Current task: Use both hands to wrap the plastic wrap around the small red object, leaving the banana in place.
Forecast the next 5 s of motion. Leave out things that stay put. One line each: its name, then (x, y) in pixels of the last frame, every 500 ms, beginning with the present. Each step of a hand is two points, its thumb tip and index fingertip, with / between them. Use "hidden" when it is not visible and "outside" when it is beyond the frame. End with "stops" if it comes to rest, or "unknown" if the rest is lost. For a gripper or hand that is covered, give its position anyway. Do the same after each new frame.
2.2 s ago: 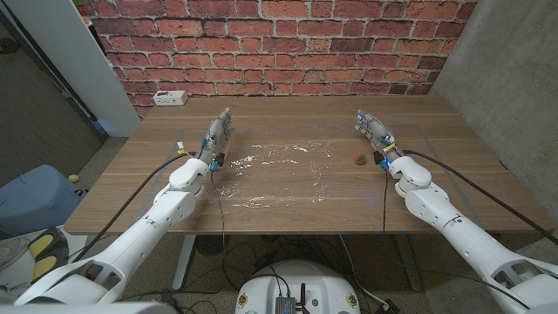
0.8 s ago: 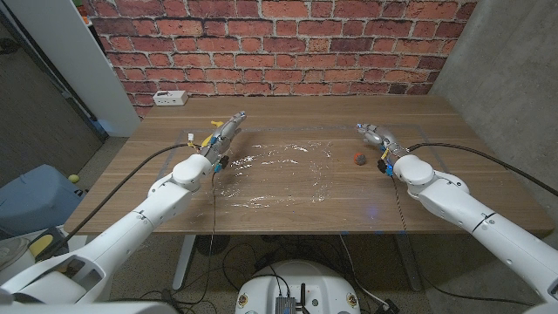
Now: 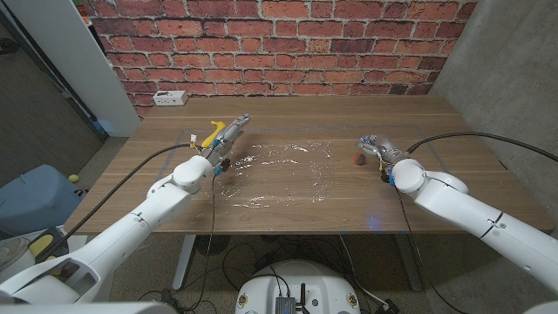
small red strawberry: (359, 159) (359, 159) (359, 159) (359, 159) (358, 158) (358, 153) (347, 149) (334, 145) (319, 148) (304, 152) (292, 155)
left hand: (242, 132)/(248, 115) (243, 132)/(249, 115) (243, 131)/(249, 114) (242, 131)/(248, 114) (242, 132)/(247, 115) (242, 132)/(247, 116) (240, 136)/(247, 122) (239, 140)/(247, 129) (236, 147)/(243, 136) (233, 153)/(239, 143) (232, 158)/(236, 148)
right hand: (359, 146)/(362, 140) (357, 153)/(362, 144) (356, 158)/(360, 147) (356, 160)/(357, 150) (357, 162)/(354, 155) (357, 159)/(353, 151) (345, 155)/(342, 146) (332, 151)/(329, 142) (317, 155)/(313, 146) (302, 159)/(297, 149) (290, 162)/(285, 152)

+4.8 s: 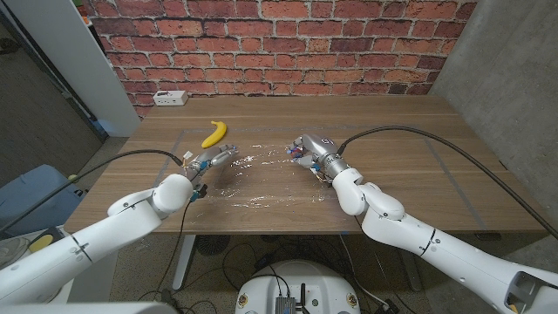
small red strawberry: (296, 154) (287, 156) (278, 159) (280, 159) (285, 157) stops
left hand: (232, 157)/(237, 147) (231, 158)/(235, 149) (230, 159)/(233, 151) (232, 155)/(234, 149) (234, 150)/(236, 146) (237, 147)/(239, 144) (239, 146)/(242, 143) (241, 145)/(244, 143) stops
right hand: (294, 160)/(289, 151) (286, 163)/(280, 154) (277, 165)/(272, 157) (278, 166)/(274, 155) (281, 166)/(279, 152) (284, 161)/(284, 147) (289, 155)/(293, 142) (305, 158)/(311, 146) (321, 161)/(329, 149) (328, 165)/(336, 154) (327, 169)/(334, 155)

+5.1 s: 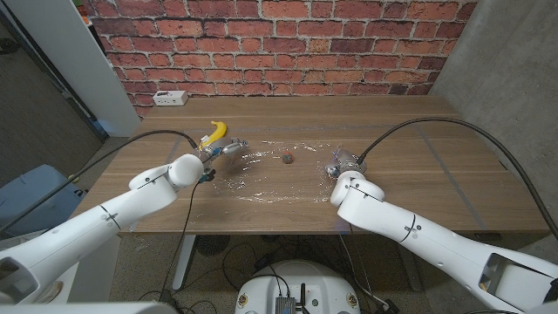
clear plastic wrap: (279, 171) (279, 171) (280, 171) (279, 171) (275, 170) (271, 169) (266, 167) (260, 167) (256, 167) stops
left hand: (244, 146)/(247, 143) (242, 148)/(246, 144) (242, 150)/(246, 146) (242, 154)/(245, 151) (241, 157)/(243, 156) stops
right hand: (327, 169)/(334, 155) (327, 171)/(332, 157) (327, 172)/(328, 155) (322, 166)/(319, 145) (314, 158)/(308, 137) (304, 150)/(296, 130) (295, 143)/(284, 124) (283, 140)/(270, 123) (271, 139)/(256, 124) (260, 143)/(245, 131) (251, 150)/(236, 139)

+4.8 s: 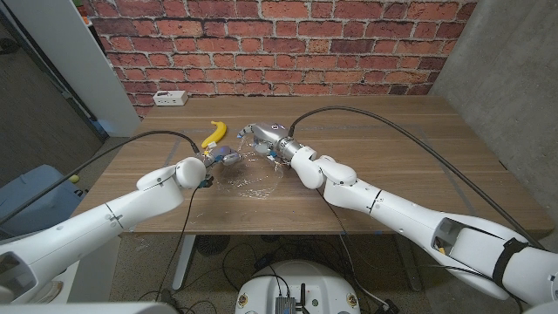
left hand: (239, 158)/(240, 157) (238, 159)/(237, 156) (236, 157)/(231, 153) (234, 152)/(225, 146) (238, 149)/(227, 135) (248, 154)/(236, 134) (255, 162)/(247, 143) (251, 175)/(249, 155) (251, 186)/(249, 164) (249, 186)/(246, 166) (247, 187)/(243, 169)
right hand: (255, 147)/(239, 136) (246, 154)/(233, 142) (238, 156)/(229, 143) (240, 152)/(232, 139) (252, 145)/(245, 136) (267, 149)/(265, 139) (277, 156)/(279, 147) (293, 171)/(287, 157) (300, 185)/(292, 166) (295, 192)/(286, 169) (290, 198)/(280, 172)

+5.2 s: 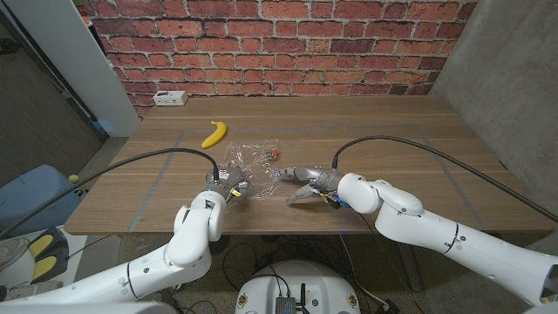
small red strawberry: (273, 154) (268, 158) (266, 158) (266, 158) (268, 160) (271, 164) stops
left hand: (247, 187)/(242, 170) (247, 187)/(240, 172) (248, 188)/(239, 173) (248, 188)/(239, 173) (247, 188)/(239, 174) (246, 188)/(239, 173) (249, 189)/(245, 167) (257, 187)/(247, 164) (244, 190)/(232, 164) (236, 187)/(218, 153) (232, 169)/(217, 137)
right hand: (288, 201)/(278, 174) (286, 198)/(275, 178) (280, 198)/(268, 179) (276, 195)/(266, 171) (275, 194)/(270, 177) (270, 197)/(267, 192) (267, 189)/(262, 185) (266, 178)/(261, 175) (267, 168)/(264, 164) (271, 160)/(267, 156) (274, 153)/(270, 150)

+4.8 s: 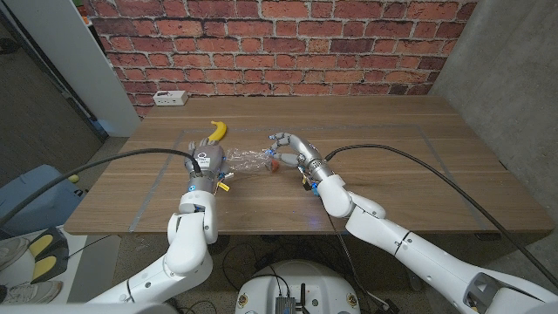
small red strawberry: (272, 165) (272, 164) (273, 162) (275, 160) (276, 159) (277, 157) stops
clear plastic wrap: (249, 161) (251, 157) (253, 154) (255, 153) stops
left hand: (233, 174)/(216, 141) (232, 157)/(218, 128) (232, 146)/(223, 122) (236, 143)/(229, 120) (242, 142)/(236, 120) (247, 142)/(243, 121) (252, 138)/(247, 129) (257, 145)/(254, 142) (259, 150)/(255, 145) (260, 152)/(257, 142) (259, 144)/(260, 127)
right hand: (273, 155)/(269, 152) (276, 150)/(271, 146) (278, 145)/(274, 141) (280, 144)/(276, 140) (281, 145)/(278, 141) (282, 146)/(280, 142) (282, 146)/(279, 143) (282, 144)/(279, 141) (287, 138)/(284, 133) (291, 132)/(288, 126) (295, 129)/(292, 122)

